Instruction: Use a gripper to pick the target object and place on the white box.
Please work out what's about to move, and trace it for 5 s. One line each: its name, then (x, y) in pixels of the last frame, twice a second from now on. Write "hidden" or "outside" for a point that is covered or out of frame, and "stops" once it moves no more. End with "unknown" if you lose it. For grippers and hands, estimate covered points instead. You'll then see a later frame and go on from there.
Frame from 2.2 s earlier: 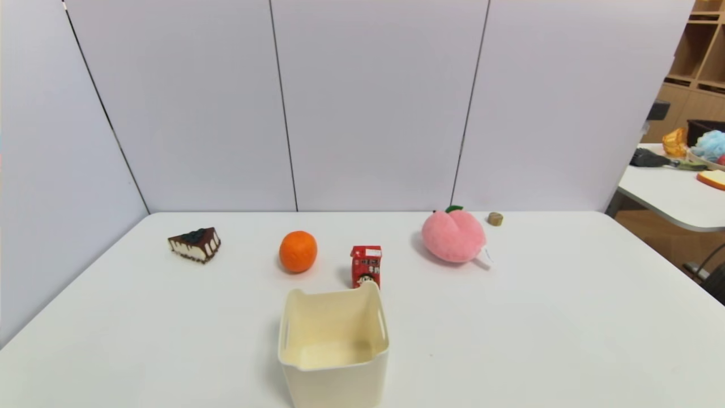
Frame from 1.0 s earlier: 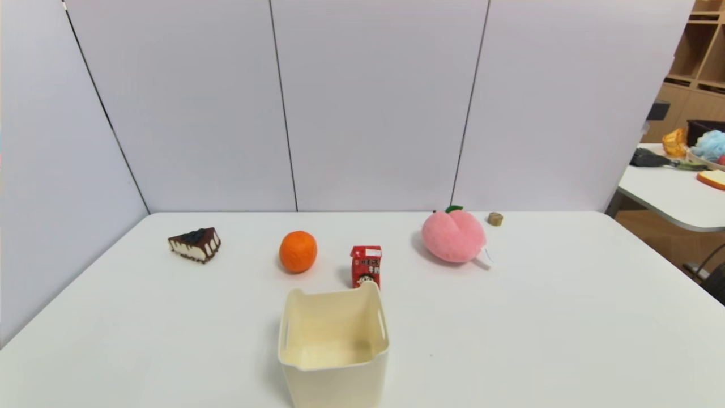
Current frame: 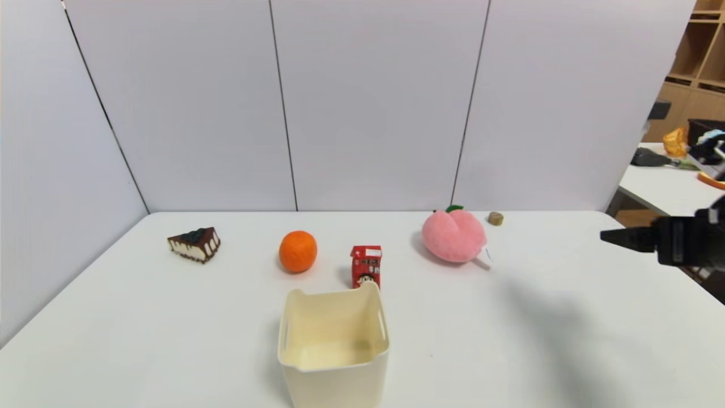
small brown cylinder: (495, 219) (495, 219) (495, 219) (495, 219) (495, 219) hidden hidden hidden hidden (492, 189) (464, 199)
robot's right gripper: (660, 237) (575, 204) (534, 211) (514, 213) (505, 212) (500, 214) (500, 215) (500, 215) (506, 204) (504, 183) (470, 195)

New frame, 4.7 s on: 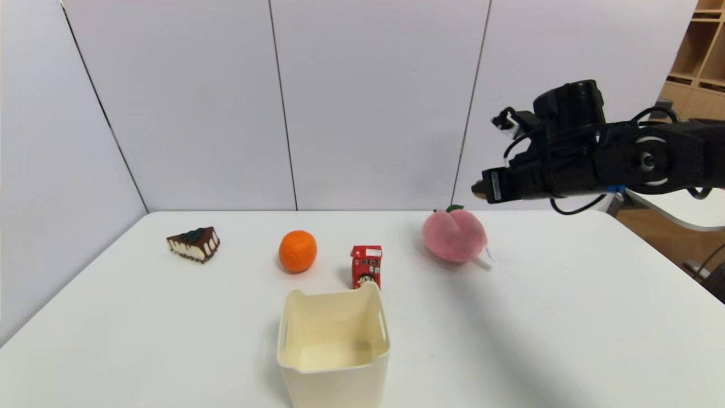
small brown cylinder: (481, 190) (454, 205) (418, 229) (379, 264) (341, 295) (333, 309) (329, 319) (328, 323) hidden hidden hidden
robot's right gripper: (491, 186) (463, 200) (423, 226) (384, 263) (345, 292) (335, 307) (333, 316) (334, 317) (334, 298) (374, 238) (470, 181)

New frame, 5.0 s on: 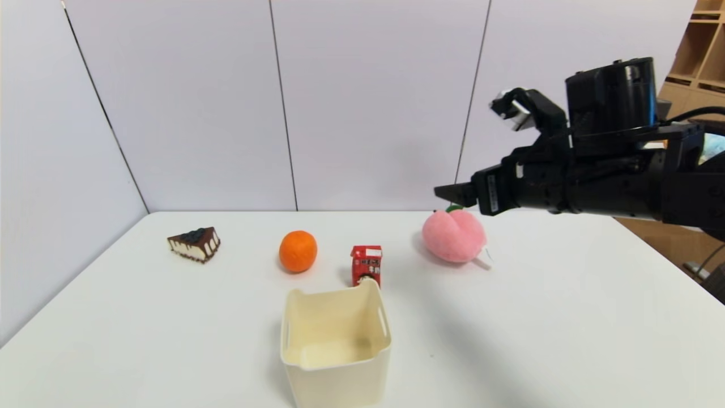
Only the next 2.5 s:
robot's right gripper: (470, 181) (616, 186) outside outside stops

